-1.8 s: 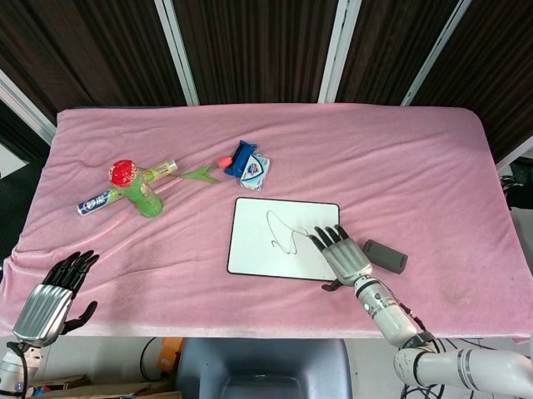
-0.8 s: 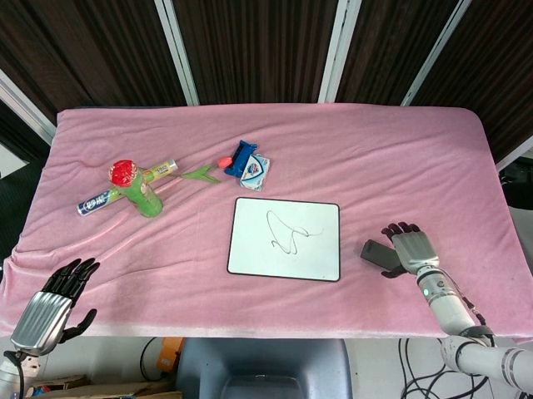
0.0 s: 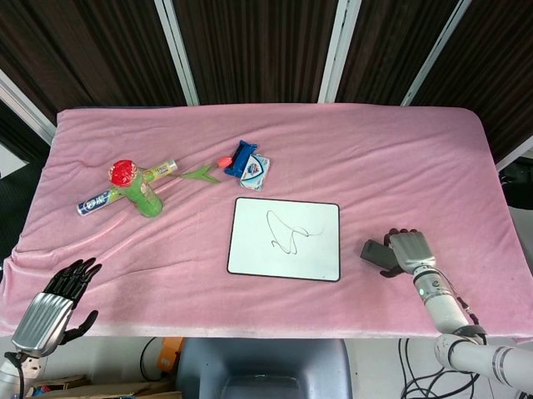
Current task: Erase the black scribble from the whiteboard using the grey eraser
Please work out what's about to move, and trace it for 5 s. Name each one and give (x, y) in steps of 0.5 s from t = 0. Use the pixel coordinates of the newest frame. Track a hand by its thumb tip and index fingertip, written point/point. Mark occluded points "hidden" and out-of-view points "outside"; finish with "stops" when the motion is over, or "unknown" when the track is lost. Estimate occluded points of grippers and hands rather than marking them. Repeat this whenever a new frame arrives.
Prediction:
grey eraser: (384, 256) (383, 259) (382, 252) (359, 239) (323, 232) (305, 238) (285, 239) (274, 233) (289, 225) (314, 229) (307, 230)
right robot hand: (380, 273)/(386, 241) (379, 270)/(387, 244) (377, 264)/(386, 238) (354, 251)/(364, 225) (318, 245)/(328, 219) (300, 250)/(309, 225) (281, 251)/(288, 226) (269, 246)/(276, 221) (284, 237)/(291, 212) (309, 241)/(316, 216) (303, 242)/(307, 218)

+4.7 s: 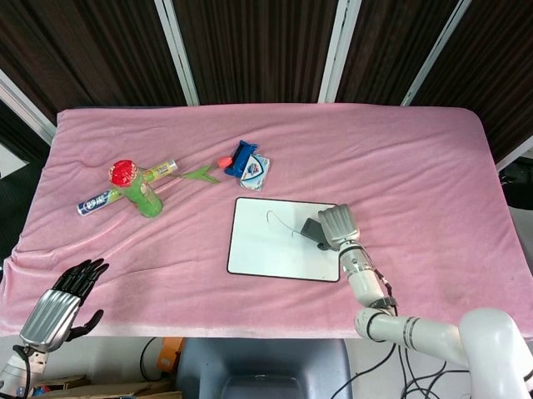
grey eraser: (322, 234) (297, 228) (278, 223) (269, 222) (283, 209) (278, 212) (270, 223) (284, 226) (333, 224) (367, 226) (371, 229)
left robot hand: (102, 311)/(109, 264) (97, 308)/(102, 261) (92, 307)/(96, 259) (89, 306)/(93, 259) (90, 306)/(93, 259) (92, 306)/(96, 259) (91, 307)/(96, 260) (92, 309)/(97, 261) (94, 310)/(100, 262) (95, 309)/(101, 261) (91, 308)/(95, 260)
right robot hand: (318, 246)/(324, 221) (292, 239)/(297, 215) (274, 234)/(278, 210) (264, 233)/(268, 210) (277, 220)/(281, 197) (273, 223)/(275, 201) (266, 234)/(265, 211) (281, 238)/(279, 214) (328, 236)/(333, 210) (361, 238)/(371, 212) (369, 244)/(373, 211)

